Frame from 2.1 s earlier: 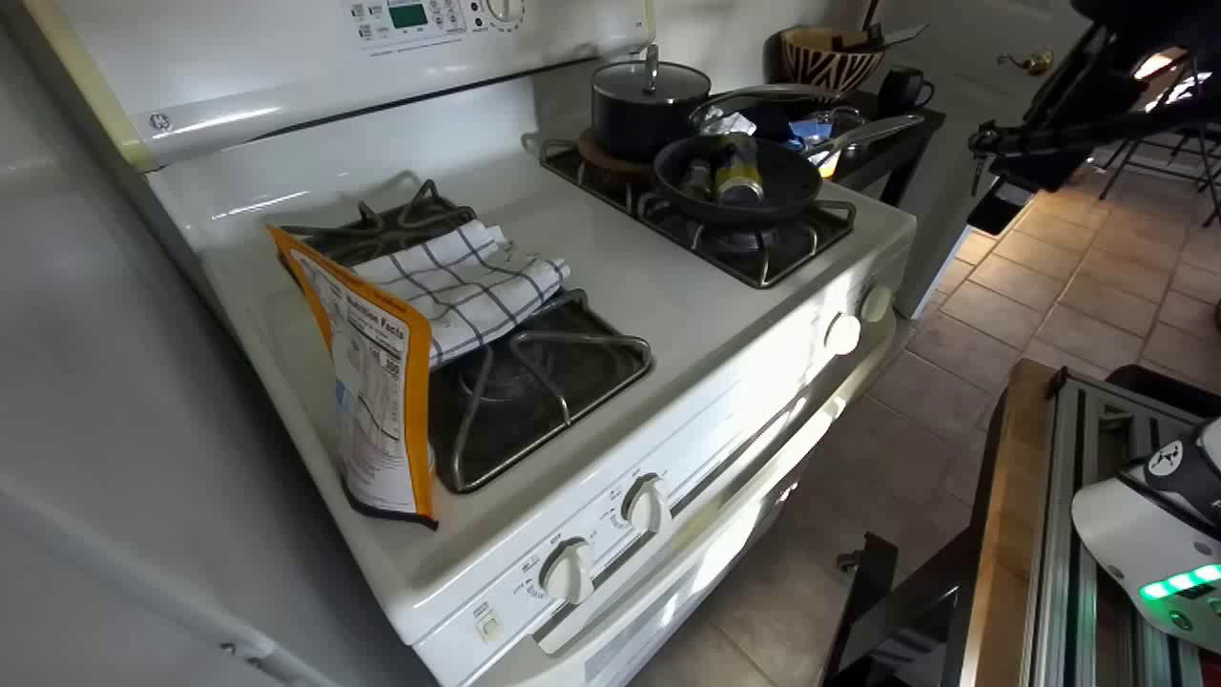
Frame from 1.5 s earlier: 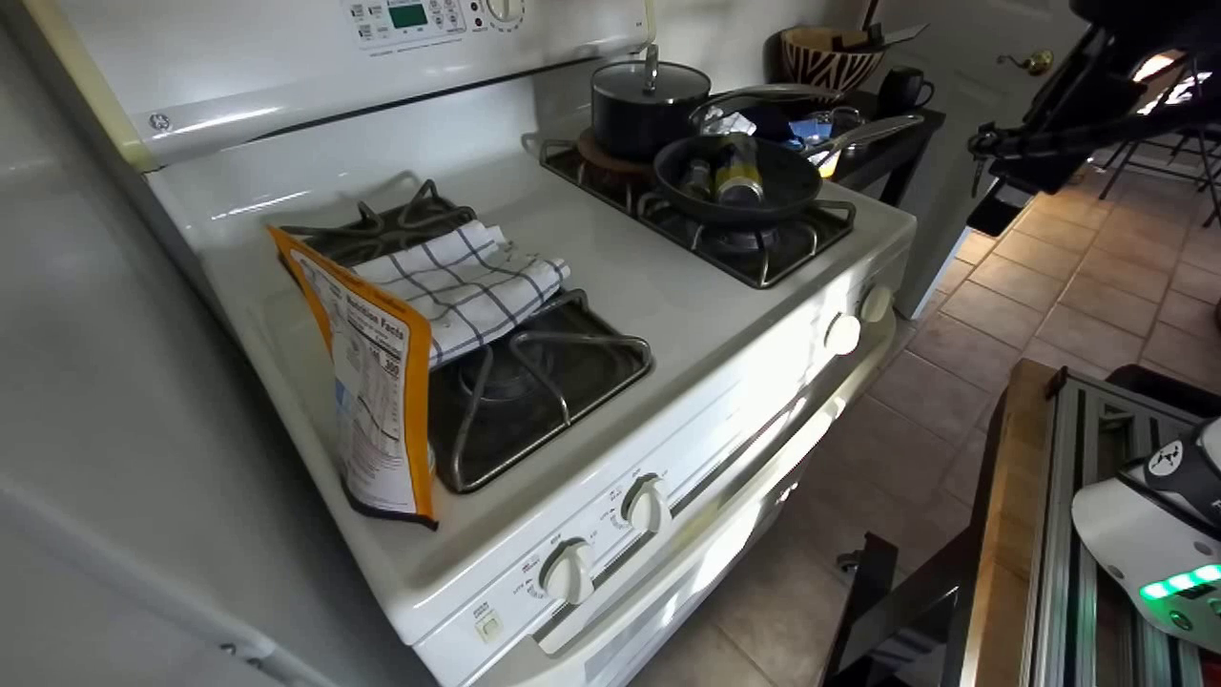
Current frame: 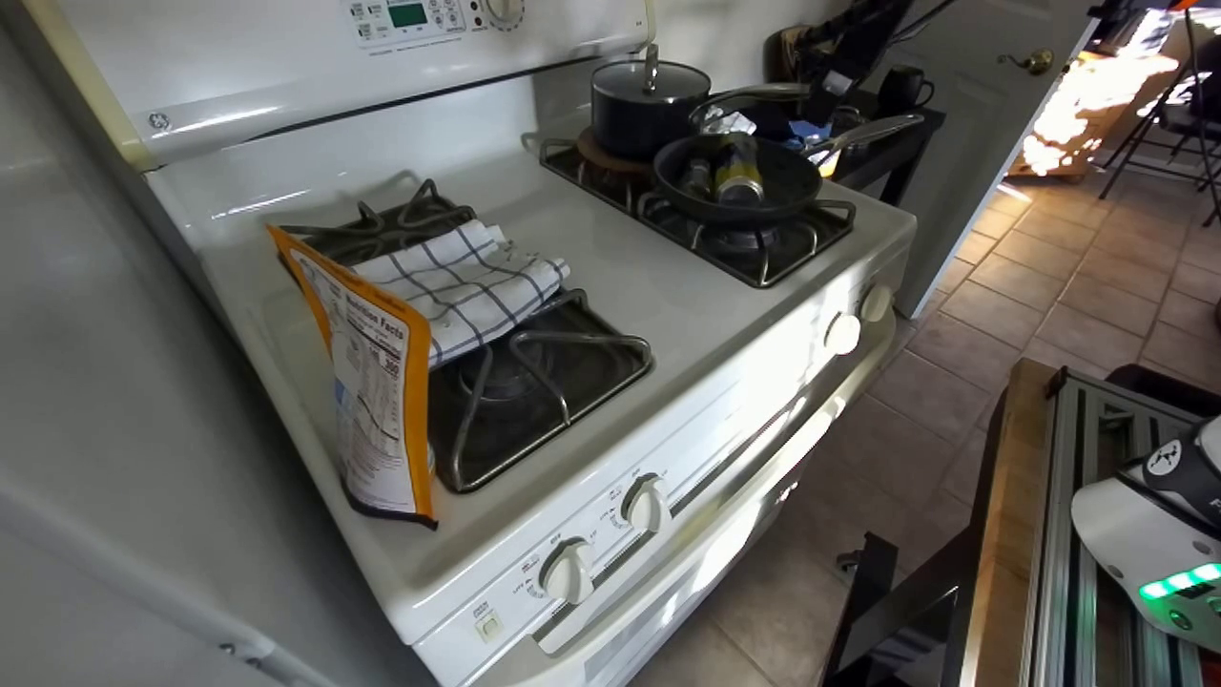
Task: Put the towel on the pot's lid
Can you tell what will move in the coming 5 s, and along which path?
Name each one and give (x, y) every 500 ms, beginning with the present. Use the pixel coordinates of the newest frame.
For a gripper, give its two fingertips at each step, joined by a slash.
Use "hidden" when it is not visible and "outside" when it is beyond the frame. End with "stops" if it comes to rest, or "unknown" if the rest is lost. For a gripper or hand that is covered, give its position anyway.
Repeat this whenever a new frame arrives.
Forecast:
gripper: (825, 98)/(818, 122) (735, 100)/(725, 117) (685, 112)/(662, 114) (599, 198)/(560, 182) (570, 230)/(525, 214) (547, 237)/(500, 226) (539, 200)/(494, 197) (525, 238)/(475, 231) (540, 251)/(488, 246) (543, 252)/(492, 251) (544, 264)/(495, 263)

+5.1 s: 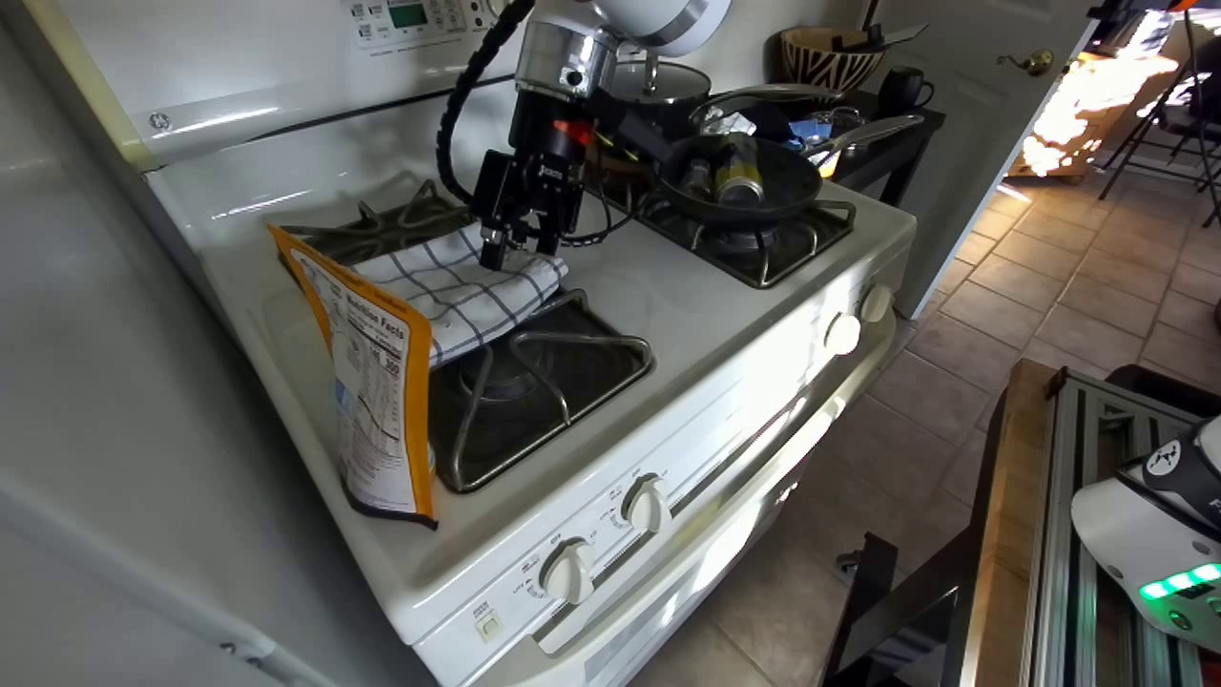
white checkered towel: (456, 292) (447, 272) (438, 253) (428, 229) (486, 123) (563, 15) (594, 2) (607, 0) (611, 0) (618, 8) (634, 38)
gripper: (539, 270)/(491, 269) (524, 291)/(499, 289) (517, 278)/(514, 278) (466, 196)/(464, 195) (519, 34)/(517, 33) outside outside outside outside outside (653, 20)/(651, 20)

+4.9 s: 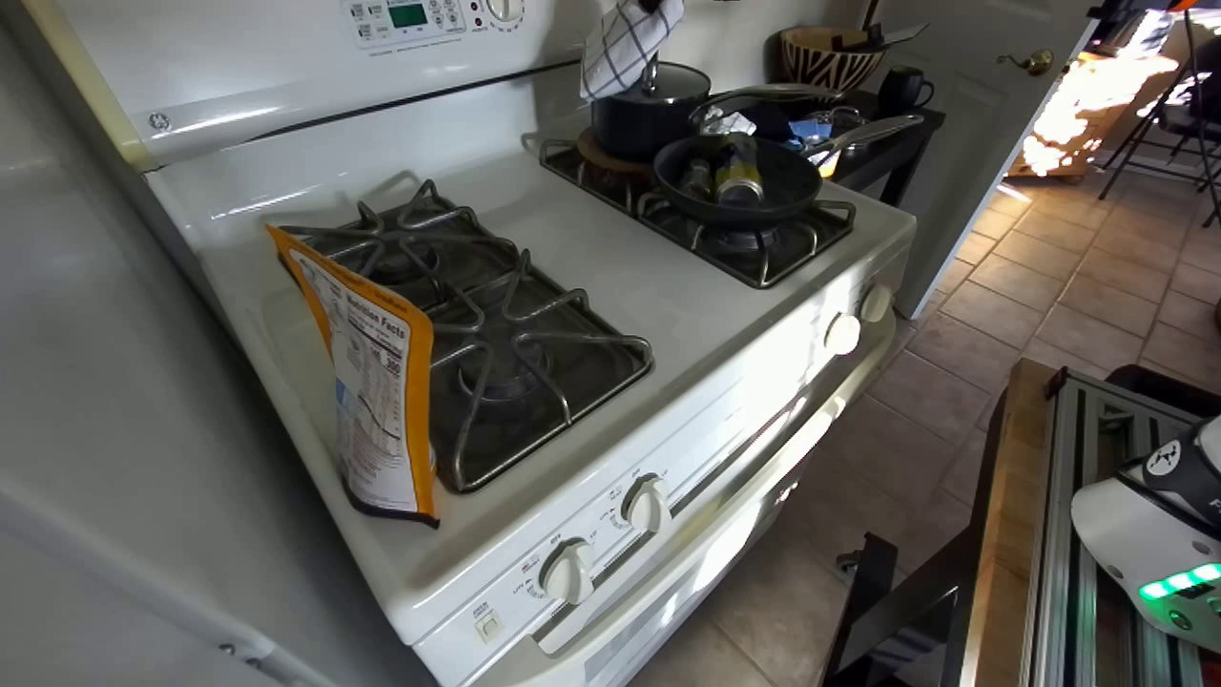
white checkered towel: (630, 36) (647, 41) (658, 32) (655, 46) (658, 46) (654, 52) stops
gripper: (649, 7)/(647, 7) (674, 14)/(673, 14) (686, 8)/(684, 7) (686, 33)/(684, 33) (707, 44)/(685, 41) (766, 12)/(712, 2) outside outside outside (706, 21)/(642, 6) (674, 41)/(610, 30)

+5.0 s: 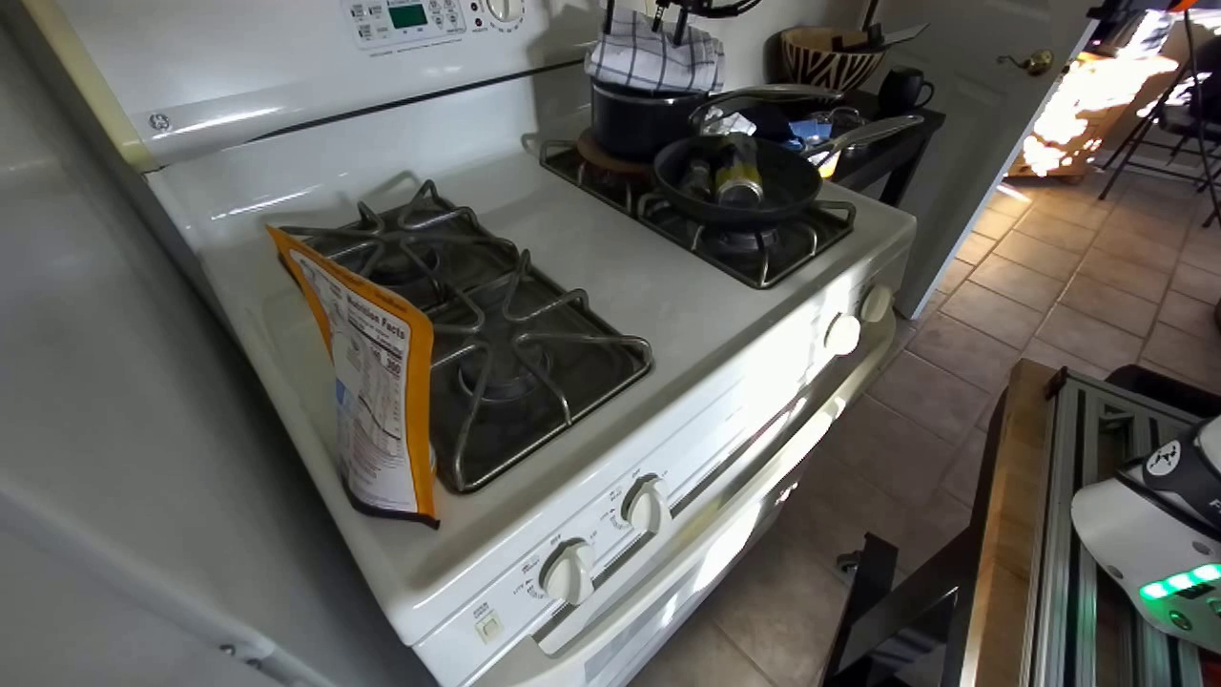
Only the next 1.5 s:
gripper: (674, 41)/(610, 30) (676, 60)/(613, 53) (668, 36)/(604, 26) outside

